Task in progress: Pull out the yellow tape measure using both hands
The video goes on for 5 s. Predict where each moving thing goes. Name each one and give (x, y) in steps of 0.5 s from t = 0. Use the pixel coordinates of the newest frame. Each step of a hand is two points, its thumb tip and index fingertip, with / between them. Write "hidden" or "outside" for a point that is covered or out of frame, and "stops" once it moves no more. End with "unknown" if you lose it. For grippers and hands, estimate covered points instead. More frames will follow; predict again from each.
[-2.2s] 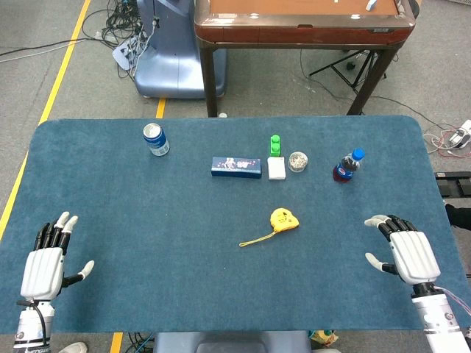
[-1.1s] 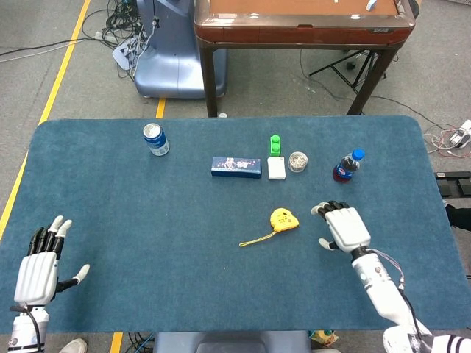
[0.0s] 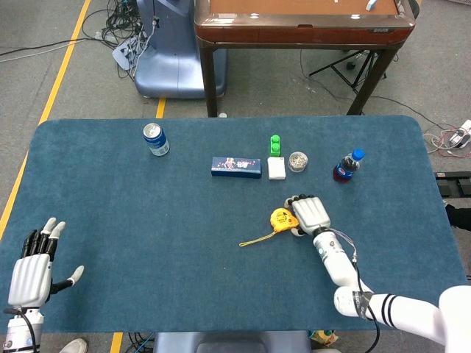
yellow tape measure: (283, 220) (279, 217) (277, 216) (261, 229) (255, 234) (256, 234) (259, 234) (260, 236) (259, 239) (258, 242) (250, 239)
left robot hand: (82, 268)/(63, 224) (81, 268)/(63, 224) (80, 269)/(60, 225) (80, 269)/(60, 226) (79, 270)/(59, 226) (79, 272)/(59, 227) (79, 272)/(59, 228) (80, 272)/(61, 228) (81, 272)/(61, 228) (77, 274)/(57, 230) (88, 263)/(73, 220)
right robot hand: (293, 230)/(286, 205) (288, 227)/(279, 204) (284, 227)/(271, 203) (270, 241)/(252, 214) (264, 246)/(243, 212) (263, 245)/(244, 211) (265, 244)/(248, 211) (268, 246)/(252, 216) (268, 249)/(253, 222) (263, 253)/(246, 225) (255, 250)/(241, 222)

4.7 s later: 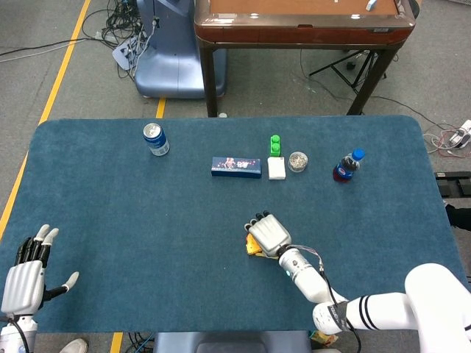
yellow tape measure: (258, 243) (245, 236) (224, 223) (210, 219) (202, 217) (196, 215) (191, 215) stops
left robot hand: (77, 274)/(57, 230) (96, 257)/(84, 213) (129, 236)/(120, 191) (154, 227)/(141, 182) (169, 227)/(155, 183) (177, 225)/(162, 182) (180, 224)/(166, 181) (180, 223)/(166, 181) (178, 222)/(162, 181) (176, 222)/(160, 180) (173, 219)/(155, 177)
right robot hand: (263, 253)/(247, 227) (249, 248)/(238, 218) (229, 235)/(220, 204) (214, 232)/(208, 200) (205, 230)/(202, 198) (198, 228)/(197, 196) (192, 228)/(192, 196) stops

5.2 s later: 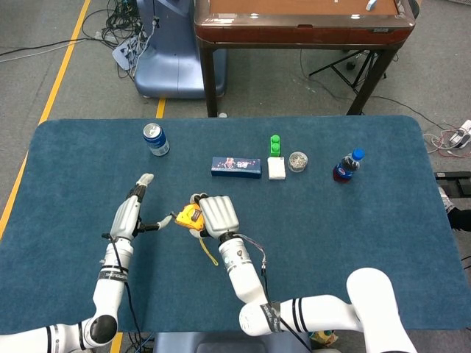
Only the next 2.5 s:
yellow tape measure: (191, 217) (191, 217) (192, 216) (194, 215) (203, 217) (236, 222)
left robot hand: (171, 217)/(152, 176) (163, 213)/(149, 178) (158, 210)/(155, 193) (156, 208)/(155, 202) (152, 207)/(151, 204) (146, 210)/(144, 206)
right robot hand: (191, 230)/(192, 199) (192, 230)/(192, 199) (193, 230)/(194, 197) (194, 228)/(195, 196) (204, 230)/(204, 199) (237, 236)/(235, 203)

